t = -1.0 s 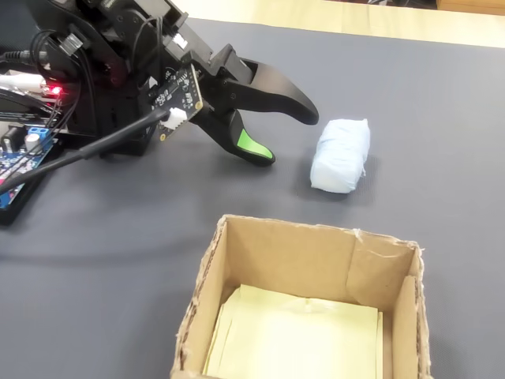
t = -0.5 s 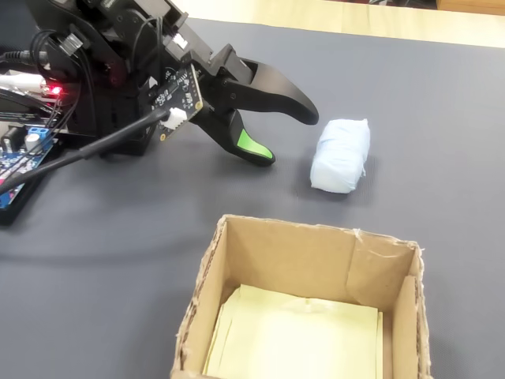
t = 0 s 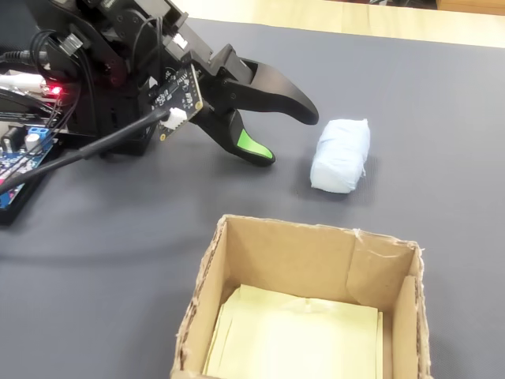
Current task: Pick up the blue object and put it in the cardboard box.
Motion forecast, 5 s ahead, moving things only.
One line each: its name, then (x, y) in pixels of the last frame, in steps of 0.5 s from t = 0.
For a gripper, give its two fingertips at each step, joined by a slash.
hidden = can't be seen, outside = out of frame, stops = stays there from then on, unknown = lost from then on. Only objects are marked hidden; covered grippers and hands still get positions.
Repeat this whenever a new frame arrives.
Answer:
light blue yarn roll: (341, 156) (341, 156) (341, 156) (341, 156) (330, 155) (361, 157) (376, 114) (362, 104) (324, 184) (297, 337) (297, 343)
gripper: (301, 132)/(269, 153) (304, 131)/(270, 150) (317, 113)/(278, 129) (351, 117)/(308, 129) (348, 152)/(309, 156) (382, 148)/(351, 159) (405, 100)/(376, 125) (393, 102)/(371, 132) (358, 178)/(340, 197) (318, 264)/(300, 264) (402, 159)/(367, 186)

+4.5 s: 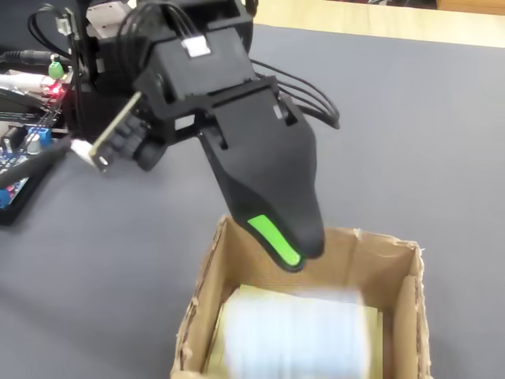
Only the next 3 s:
light blue yarn roll: (297, 337) (297, 343) (297, 348) (297, 352) stops
gripper: (318, 264)/(300, 264) (402, 159)/(367, 186) (394, 56)/(359, 97) (338, 103)/(306, 131) (306, 124)/(276, 148) (303, 127)/(272, 151) (303, 128)/(272, 151)

